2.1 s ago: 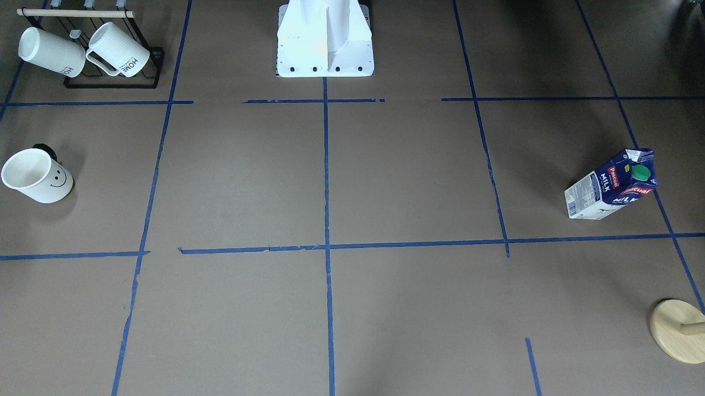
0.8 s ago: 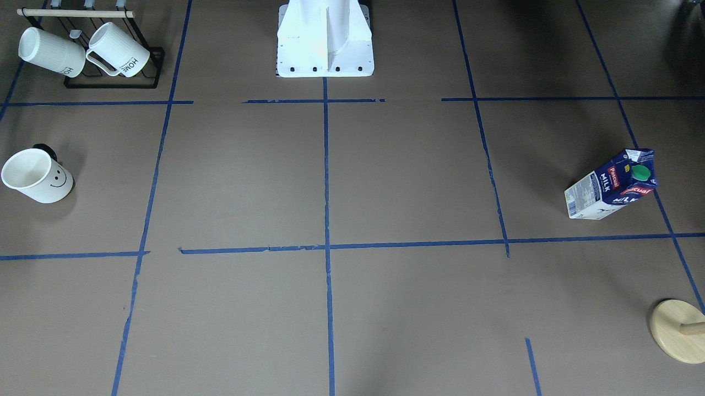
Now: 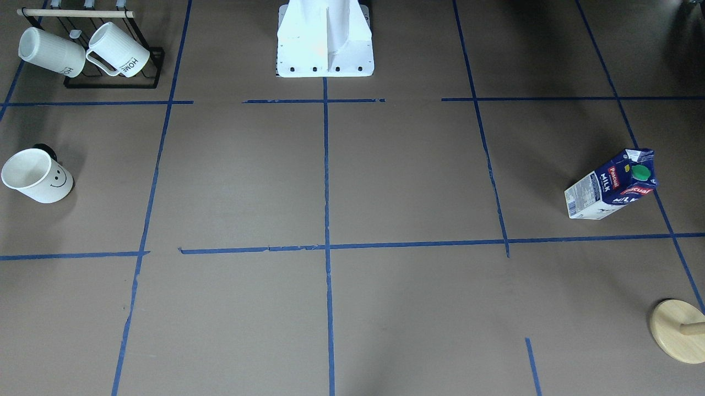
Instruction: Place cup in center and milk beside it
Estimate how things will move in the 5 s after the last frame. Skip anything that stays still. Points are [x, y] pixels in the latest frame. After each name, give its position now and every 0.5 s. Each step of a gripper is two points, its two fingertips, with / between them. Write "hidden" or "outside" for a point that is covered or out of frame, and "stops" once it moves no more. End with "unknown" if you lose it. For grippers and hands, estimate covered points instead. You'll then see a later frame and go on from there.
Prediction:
white cup with black handle: [39, 175] [39, 175] [42, 175] [51, 174] [155, 177] [264, 199] [302, 222] [306, 221] stops
robot's left gripper: outside outside outside outside outside outside outside outside outside outside/[698, 124] [677, 133]/[635, 130]
robot's right gripper: outside [2, 177]/outside [27, 172]/outside [17, 176]/[13, 177] [127, 172]/[124, 172] [268, 198]/[265, 197] [284, 218]/[282, 217] [291, 215]/[288, 214] [301, 210]/[291, 208] [278, 206]/[239, 197] [177, 200]/[138, 195]

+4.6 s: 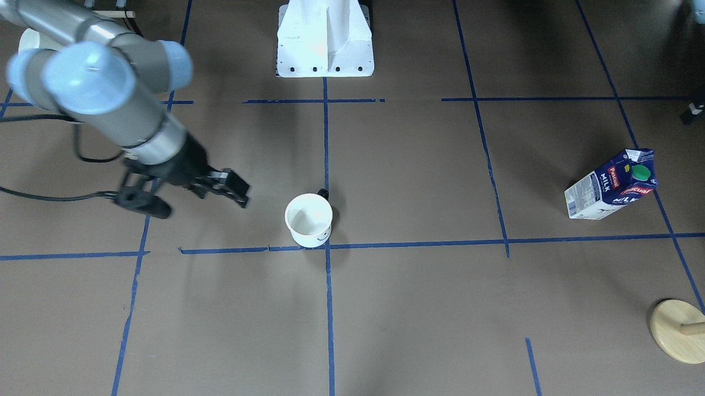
blue and white milk carton: [611, 185] [611, 185] [611, 185] [611, 185] [608, 185] [541, 190] [458, 195] [397, 201] [368, 204] [360, 206] [359, 206]
robot's left gripper: outside/[685, 122] [667, 139]/[625, 136] [664, 162]/[621, 161] [656, 171]/[614, 170] [641, 173]/[609, 171] [614, 172]/[595, 173] [485, 171]/[466, 174] [403, 186]/[383, 190] [377, 189]/[357, 191] [376, 192]/[351, 194] [402, 166]/[350, 167]
robot's right gripper: [245, 204]/[207, 196] [169, 200]/[129, 196] [164, 201]/[124, 197] [164, 200]/[124, 196] [166, 200]/[126, 195] [167, 197]/[127, 193] [160, 193]/[121, 189] stops

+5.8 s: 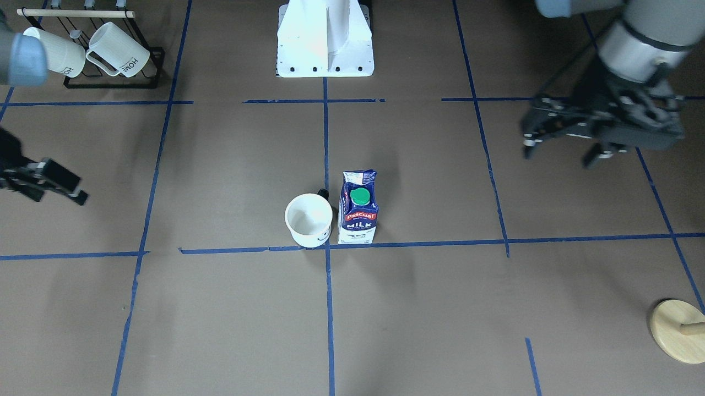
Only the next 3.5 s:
robot's left gripper: [578, 165]/[524, 156] outside/[695, 157] outside outside outside outside stops
robot's right gripper: [85, 201]/[43, 198] outside outside outside outside outside outside outside

